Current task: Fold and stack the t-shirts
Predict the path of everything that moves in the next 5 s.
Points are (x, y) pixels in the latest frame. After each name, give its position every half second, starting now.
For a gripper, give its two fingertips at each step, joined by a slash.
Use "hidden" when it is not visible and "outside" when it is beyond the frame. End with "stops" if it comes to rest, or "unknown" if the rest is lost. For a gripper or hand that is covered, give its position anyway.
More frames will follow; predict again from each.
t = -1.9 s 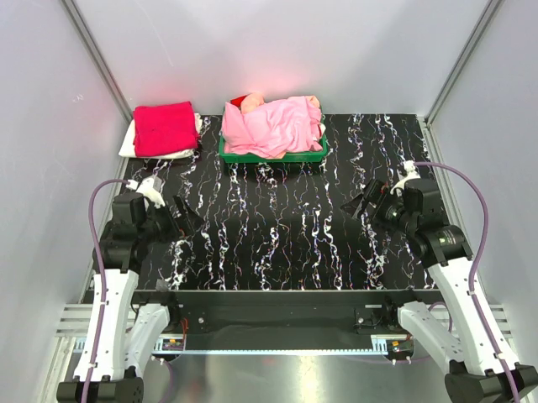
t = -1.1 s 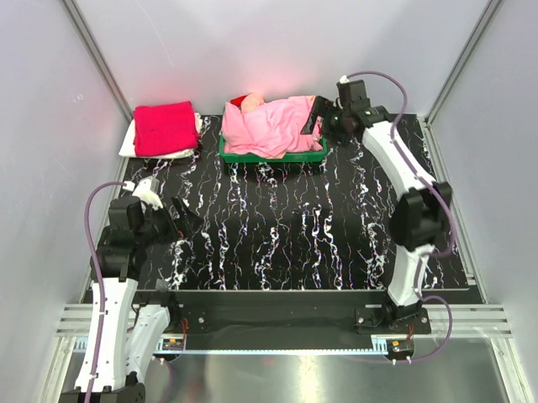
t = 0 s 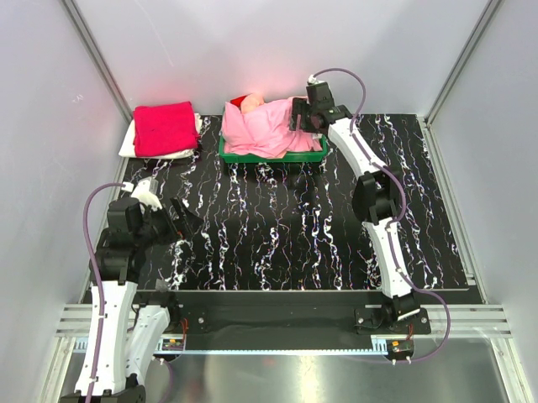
pink t-shirt: (272, 127) (272, 127) (277, 130) (297, 159) (308, 220) (308, 220) (308, 220) (307, 223) (297, 230) (293, 233) (293, 233)
robot's left gripper: (176, 227)/(202, 220) (176, 227)/(202, 220) (176, 227)/(202, 220) (174, 227)/(200, 219) (196, 226)/(221, 219) (255, 201)/(283, 199) (268, 199)/(269, 199) (207, 210)/(235, 207) (205, 246)/(231, 241) (219, 248)/(233, 245) (224, 253)/(228, 252)
robot's right gripper: (292, 128)/(313, 130) (301, 115)/(301, 115) (290, 107)/(290, 107) (362, 189)/(390, 202) (357, 203)/(384, 218) (350, 212)/(374, 227) (358, 214)/(383, 229) (357, 218)/(380, 234) (355, 225)/(378, 241) stops

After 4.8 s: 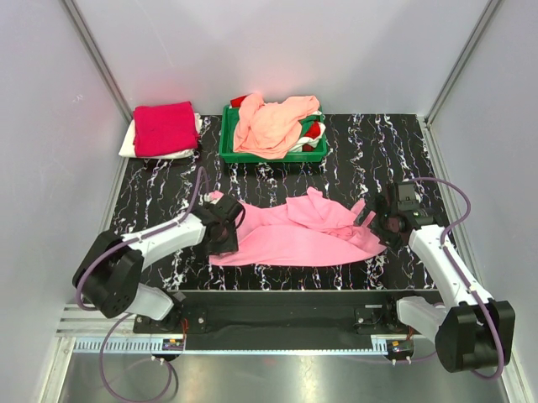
pink t-shirt: (293, 233) (293, 233) (284, 230) (282, 230) (281, 224) (301, 208) (304, 211) (312, 226) (331, 239) (331, 239) (304, 238)
robot's left gripper: (219, 253)/(232, 251) (222, 243)/(222, 243) (191, 236)/(192, 236) (187, 235)/(187, 235) (189, 228)/(189, 228) (141, 169)/(141, 169) (138, 171)/(138, 171) (186, 164)/(215, 160) (209, 226)/(235, 219) (245, 235)/(271, 230) (204, 213)/(229, 203)
robot's right gripper: (356, 224)/(380, 241) (362, 222)/(385, 240) (366, 226)/(388, 245) (367, 240)/(382, 257) (380, 224)/(380, 224) (458, 158)/(458, 158) (487, 160)/(487, 160) (398, 154)/(420, 176) (375, 195)/(396, 214) (356, 216)/(376, 233) (304, 227)/(321, 244)

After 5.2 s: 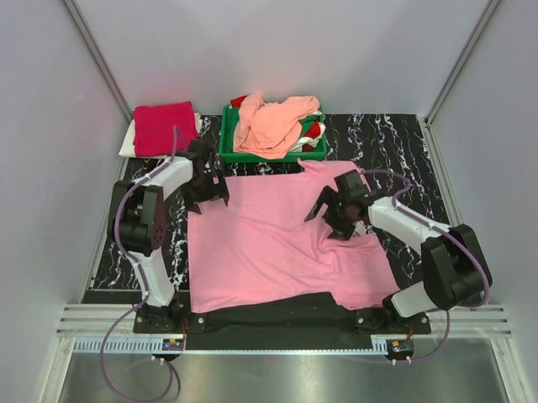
pink t-shirt: (287, 237) (287, 237) (293, 234) (317, 223) (320, 222) (320, 222) (317, 228) (320, 222) (323, 220) (324, 219) (327, 209)
robot's left gripper: (200, 212)/(226, 204) (203, 215)/(231, 208) (206, 227)/(233, 221) (214, 224)/(240, 217) (220, 224)/(245, 217) (231, 234)/(257, 229) (228, 243)/(254, 238) (231, 236)/(257, 232) (228, 232)/(255, 228) (235, 235)/(261, 231) (227, 207)/(251, 200)
robot's right gripper: (307, 220)/(328, 236) (323, 173)/(342, 187) (344, 161)/(359, 176) (367, 143)/(380, 160) (359, 144)/(372, 162) (347, 138)/(358, 151) (341, 159)/(351, 172) (355, 129)/(364, 145) (359, 130)/(371, 150) (360, 188)/(377, 207) (357, 169)/(374, 187)

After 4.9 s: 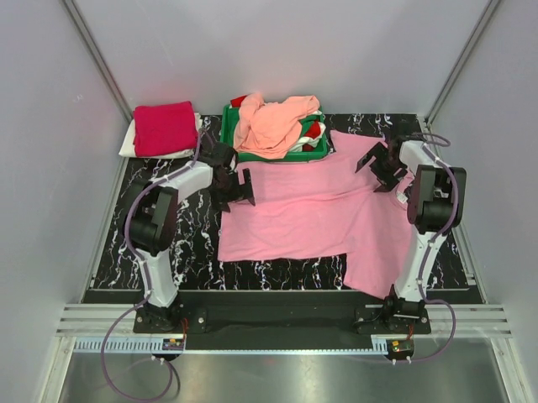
pink t-shirt: (327, 209) (328, 205) (328, 205) (328, 205) (328, 204) (327, 203) (327, 201) (324, 201) (320, 194) stops
robot's left gripper: (229, 211)/(253, 204) (216, 207)/(241, 200) (205, 259)/(229, 249) (214, 251)/(230, 243) (222, 229)/(222, 229) (220, 220)/(220, 220) (218, 226)/(218, 225) (209, 233)/(209, 233) (208, 230)/(208, 230) (216, 209)/(216, 209) (213, 207)/(218, 205)
robot's right gripper: (357, 174)/(375, 191) (365, 178)/(384, 194) (375, 216)/(393, 238) (385, 218)/(401, 243) (416, 235)/(423, 263) (381, 243)/(391, 268) (384, 251)/(384, 251) (395, 235)/(395, 235) (396, 219)/(396, 219) (396, 199)/(396, 199) (389, 184)/(395, 198)

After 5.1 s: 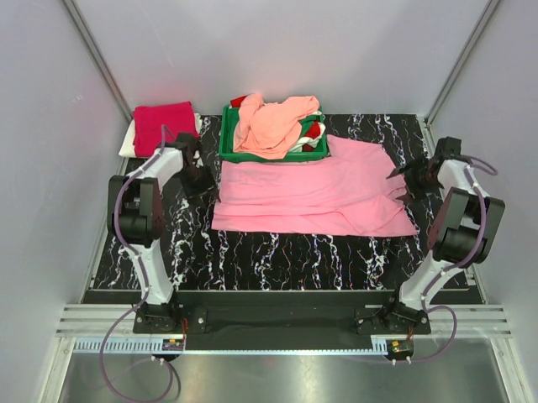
robot's left gripper: (206, 207)/(219, 201) (196, 215)/(217, 206) (206, 226)/(223, 218) (214, 213)/(225, 209) (222, 211)/(222, 211) (218, 188)/(223, 186) (209, 202)/(219, 197) (225, 221)/(234, 217) (226, 225)/(234, 223) stops
robot's right gripper: (389, 178)/(398, 197) (389, 203)/(399, 221) (386, 210)/(394, 223) (388, 209)/(395, 221) (388, 210)/(395, 221) (388, 207)/(395, 218) (390, 202)/(398, 215) (387, 212)/(394, 224) (387, 215)/(391, 221) (389, 217)/(389, 217) (390, 204)/(390, 204)

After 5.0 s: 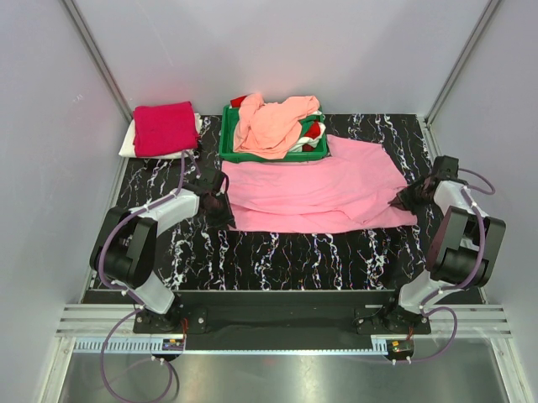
pink t-shirt: (319, 191) (318, 190) (318, 191) (318, 190) (318, 189) (320, 190) (324, 192) (331, 198) (330, 200) (327, 206) (323, 212)
robot's left gripper: (229, 228)/(235, 226) (229, 228)/(235, 226) (230, 229)/(236, 227) (230, 228)/(235, 226) (231, 229)/(236, 228) (241, 202)/(247, 201) (244, 198)/(249, 197) (215, 189)/(224, 187) (235, 224)/(245, 222) (221, 251)/(232, 247) (213, 251)/(227, 247)
robot's right gripper: (390, 204)/(390, 204) (387, 201)/(388, 202) (384, 207)/(384, 207) (373, 172)/(373, 172) (353, 152)/(361, 166) (373, 176)/(385, 194) (385, 206)/(395, 225) (392, 217)/(404, 238) (371, 212)/(386, 231) (371, 220)/(386, 240) (373, 200)/(383, 215)

